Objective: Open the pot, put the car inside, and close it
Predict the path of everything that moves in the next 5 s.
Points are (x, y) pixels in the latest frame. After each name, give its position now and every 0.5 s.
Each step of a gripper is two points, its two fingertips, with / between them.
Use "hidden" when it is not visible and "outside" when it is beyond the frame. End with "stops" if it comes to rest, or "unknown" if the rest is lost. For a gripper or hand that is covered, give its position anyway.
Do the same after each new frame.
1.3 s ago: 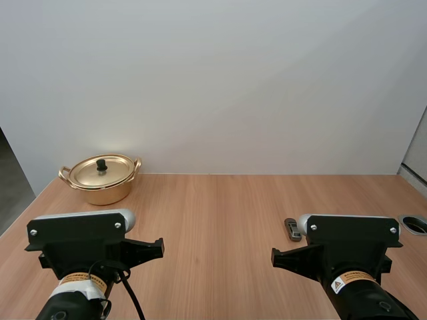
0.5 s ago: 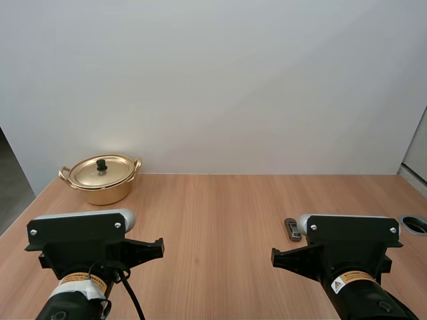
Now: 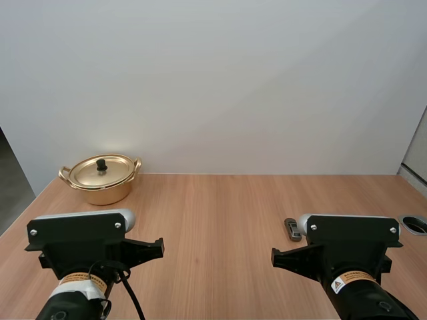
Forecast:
robot's left gripper: (120, 221)/(120, 221) (91, 167)/(91, 167) (29, 59)/(29, 59) outside (39, 65)/(77, 82) (73, 121)/(100, 134) (71, 146)/(95, 157) (89, 152)/(112, 158) (92, 152)/(113, 157) (93, 156)/(114, 162) (92, 162)/(103, 164)
robot's right gripper: (312, 233)/(312, 233) (336, 201)/(336, 201) (375, 139)/(375, 139) (332, 194)/(332, 194) (321, 194)/(321, 194) (321, 194)/(321, 194) (321, 194)/(321, 194) (327, 193)/(327, 193) stops

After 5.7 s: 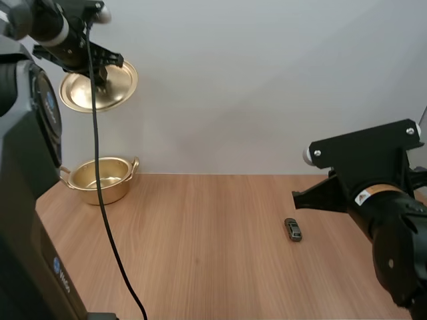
gold pot lid with black knob: (98, 85) (71, 5) (75, 0) (79, 0) (80, 0) (80, 0) (80, 0) (80, 0) hidden hidden hidden
small dark gray toy car: (293, 229) (293, 229) (293, 229) (293, 229) (293, 229) (293, 229) (294, 229) (284, 223) (231, 191) (178, 159) (118, 163)
robot's left gripper: (89, 69)/(101, 71) outside outside outside outside outside outside outside outside outside outside
robot's right gripper: (336, 168)/(342, 167) (313, 139)/(339, 136) (295, 168)/(325, 166) (288, 187)/(317, 185) (285, 206)/(312, 203) (283, 218)/(307, 215) (284, 224)/(303, 221) (289, 221)/(298, 220) (278, 179)/(287, 178) (185, 134)/(193, 132) (106, 158)/(114, 154)

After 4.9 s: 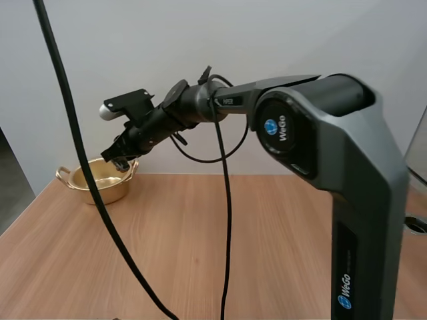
gold pot lid with black knob: hidden hidden hidden hidden hidden (47, 39) (58, 64) (74, 106) (91, 147) (94, 158) (103, 164)
small dark gray toy car: (119, 162) (111, 168) (106, 174) (106, 179) (107, 182) (108, 183) (108, 183) (108, 183) (108, 183) (108, 183) hidden
robot's left gripper: outside outside outside outside outside outside (45, 70)/(61, 73) (74, 136)/(86, 138) (87, 143)/(98, 144) (88, 149)/(98, 150) (101, 155)/(111, 156)
robot's right gripper: (113, 155)/(121, 151) (98, 155)/(106, 151) (103, 171)/(110, 167) (99, 172)/(107, 166) (103, 162)/(105, 160) (144, 109)/(144, 109) (209, 53)/(209, 53) outside outside outside outside

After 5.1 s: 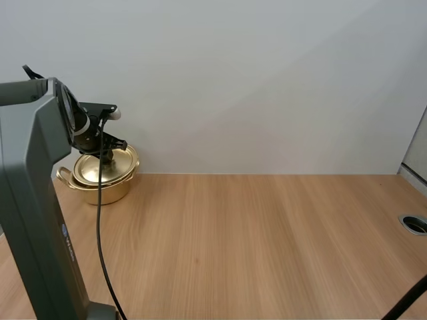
robot's left gripper: (99, 156)/(108, 157) (97, 159)/(107, 160) (97, 159)/(107, 160) (75, 153)/(101, 156) (74, 98)/(103, 98) (62, 70)/(100, 70) (104, 146)/(143, 144) (108, 160)/(151, 164) (99, 223)/(138, 223) (97, 227)/(137, 228) (97, 227)/(136, 228)
robot's right gripper: outside outside outside outside outside outside (313, 7)/(313, 7) (340, 104)/(340, 104) (325, 197)/(325, 197) (316, 224)/(316, 224) (310, 234)/(310, 234)

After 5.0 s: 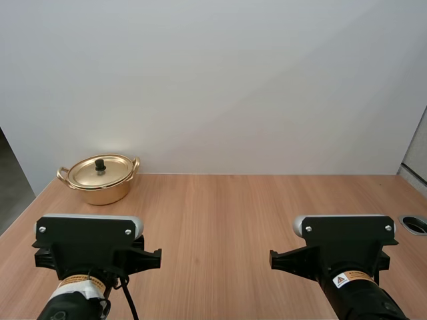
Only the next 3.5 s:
robot's left gripper: (97, 227)/(136, 228) (97, 227)/(136, 227) (97, 227)/(136, 227) (97, 227)/(136, 227) (115, 229)/(118, 230) stops
robot's right gripper: (310, 234)/(310, 234) (312, 232)/(312, 232) (325, 220)/(325, 220) (317, 233)/(317, 233) (317, 233)/(317, 233) (317, 233)/(317, 233) (316, 233)/(316, 233) (305, 234)/(305, 234)

